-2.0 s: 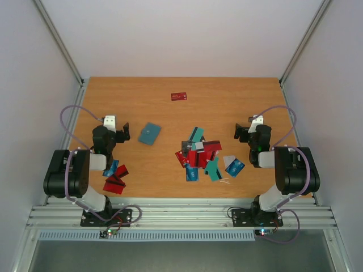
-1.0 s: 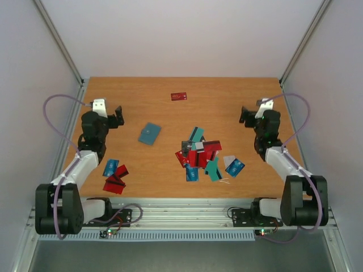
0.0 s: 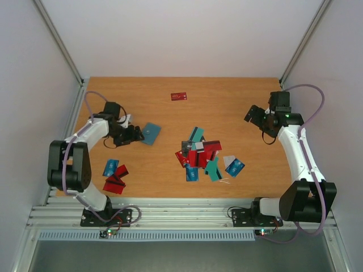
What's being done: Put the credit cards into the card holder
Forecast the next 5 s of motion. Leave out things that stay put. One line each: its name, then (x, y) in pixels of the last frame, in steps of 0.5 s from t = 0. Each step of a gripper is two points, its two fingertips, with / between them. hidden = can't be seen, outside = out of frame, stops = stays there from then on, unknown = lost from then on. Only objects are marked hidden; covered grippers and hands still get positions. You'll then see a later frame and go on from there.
teal card holder: (150, 134) (150, 134) (150, 134) (152, 134) (153, 139) (152, 144) (152, 145) (153, 146) stops
robot's left gripper: (130, 142)/(143, 138) (135, 141)/(145, 139) (138, 140)/(146, 138) (140, 140)/(143, 140) (141, 142)/(141, 142) (136, 146)/(144, 144) (140, 142)/(148, 141) (143, 153)/(150, 151) (139, 145)/(147, 144) (142, 148)/(149, 147) (146, 148)/(149, 147)
robot's right gripper: (247, 116)/(265, 127) (241, 123)/(259, 135) (240, 127)/(258, 139) (240, 130)/(258, 142) (237, 130)/(254, 142) (235, 134)/(252, 145) (226, 137)/(244, 146) (213, 141)/(232, 147) (193, 139)/(210, 144) (174, 137)/(189, 141) (163, 139)/(175, 142)

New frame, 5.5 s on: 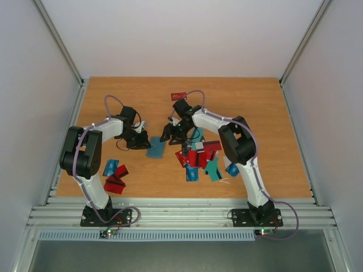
teal card holder: (156, 147) (157, 147) (160, 146) (167, 150) (171, 155) (172, 157) (172, 157) (171, 158) (168, 161) (161, 164) (159, 166)
robot's left gripper: (148, 147)/(150, 147) (150, 148)/(152, 147) (145, 142)/(153, 140) (152, 144)/(160, 145) (161, 151)/(168, 153) (165, 155)/(171, 158) (166, 155)/(168, 156) (166, 157)/(166, 157) (154, 156)/(154, 156) (148, 156)/(148, 156) (148, 161)/(148, 161)
robot's right gripper: (161, 142)/(169, 144) (162, 143)/(164, 144) (164, 141)/(165, 142) (172, 145)/(173, 145) (175, 148)/(176, 149) (175, 150)/(176, 150) (174, 150)/(175, 150) (173, 152)/(174, 152) (173, 155)/(174, 156) (165, 158)/(166, 159) (166, 165)/(175, 166)

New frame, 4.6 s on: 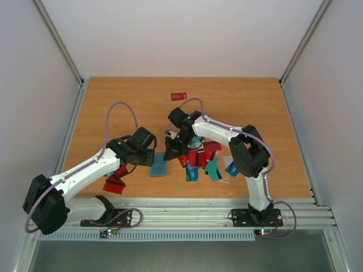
teal card holder: (159, 165) (159, 166) (160, 167) (161, 168) (161, 170) (162, 171) (164, 171) (167, 171) stops
robot's left gripper: (147, 157)/(147, 157) (149, 160)/(149, 160) (152, 155)/(152, 155) (153, 154)/(153, 154) (150, 162)/(150, 162) (148, 166)/(148, 166) (143, 155)/(152, 155) (163, 157)/(170, 158) (161, 166)/(166, 166) (157, 165)/(166, 166) (158, 162)/(167, 163)
robot's right gripper: (165, 160)/(166, 160) (165, 165)/(177, 166) (161, 160)/(179, 161) (169, 167)/(180, 169) (169, 167)/(175, 168) (171, 165)/(171, 165) (174, 167)/(174, 167) (175, 166)/(176, 166) (176, 164)/(177, 164) (178, 166)/(179, 166) (179, 166)/(179, 166)

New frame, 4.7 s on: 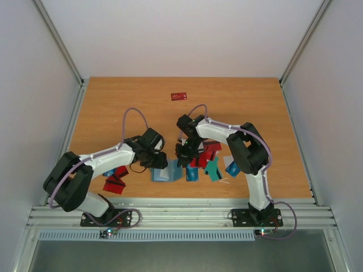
robot's left gripper: (158, 164)/(167, 165) (157, 160)/(166, 160) (160, 162)/(169, 163) (158, 161)/(166, 162) (161, 161)/(170, 162) (158, 159)/(167, 160) (160, 163)/(169, 164) (165, 163)/(174, 164) (169, 161)/(177, 162) (172, 164)/(179, 164) (171, 166)/(178, 166)
robot's right gripper: (179, 166)/(179, 166) (179, 166)/(180, 166) (179, 167)/(180, 167) (180, 167)/(180, 167) (180, 167)/(180, 167) (180, 167)/(180, 167) (180, 167)/(180, 167) (179, 167)/(180, 167) (176, 165)/(176, 165) (174, 163)/(176, 163) (175, 155)/(184, 159)

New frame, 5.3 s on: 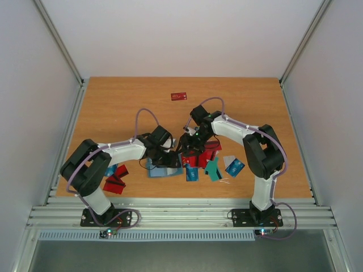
robot's left gripper: (172, 166)/(180, 166) (175, 166)/(183, 166) (176, 169)/(183, 168) (170, 162)/(178, 162) (170, 162)/(178, 163) (183, 153)/(190, 155) (201, 140)/(208, 142) (207, 141)/(213, 142) (207, 145)/(214, 146) (209, 144)/(216, 144) (207, 145)/(213, 147)
robot's right gripper: (176, 153)/(185, 156) (175, 154)/(178, 156) (173, 160)/(175, 161) (174, 161)/(176, 162) (179, 157)/(182, 158) (203, 147)/(207, 150) (216, 150)/(221, 155) stops

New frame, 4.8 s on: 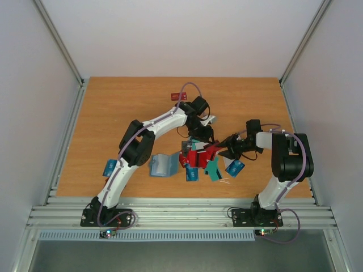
robot's left gripper: (207, 142)/(214, 144) (207, 146)/(214, 148) (212, 151)/(218, 151) (210, 149)/(217, 150) (208, 140)/(214, 141) (212, 141)/(217, 141) stops

